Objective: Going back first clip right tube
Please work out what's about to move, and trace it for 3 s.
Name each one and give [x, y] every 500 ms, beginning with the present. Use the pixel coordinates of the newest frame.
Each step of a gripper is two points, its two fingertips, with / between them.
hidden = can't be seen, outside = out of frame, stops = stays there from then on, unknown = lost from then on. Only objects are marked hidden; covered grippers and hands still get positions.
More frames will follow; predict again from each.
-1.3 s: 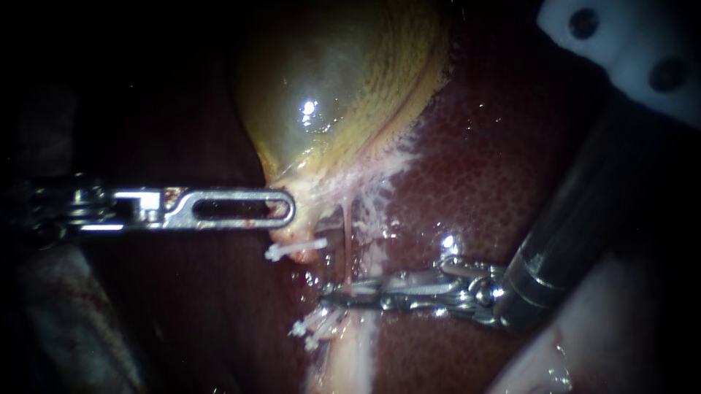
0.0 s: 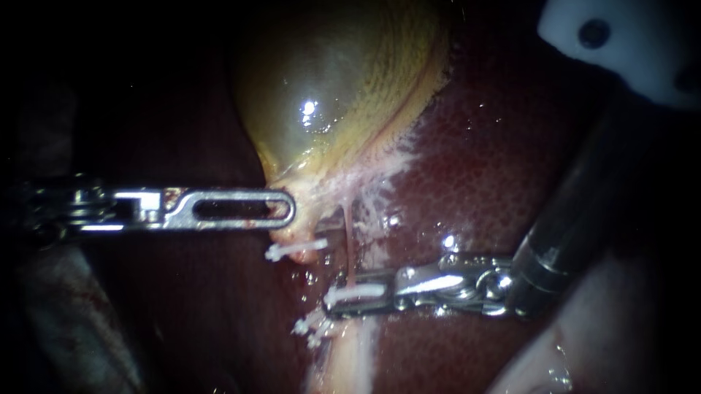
yellow-green gallbladder: [337, 93] [337, 93] [337, 93] [338, 93] [341, 93] [348, 91] [353, 90]
white surgical clip: [296, 248] [296, 248] [296, 248] [298, 247] [306, 247] [327, 249] [341, 251]
left gripper: [295, 208]/[290, 212] [295, 208]/[290, 212] [295, 208]/[290, 212] [297, 207]/[293, 211] [305, 206]/[300, 211] [327, 209]/[323, 214] [341, 211]/[336, 216]
right gripper: [332, 286]/[326, 309] [359, 262]/[351, 295] [386, 238]/[376, 282] [406, 226]/[395, 274] [420, 219]/[410, 269] stops

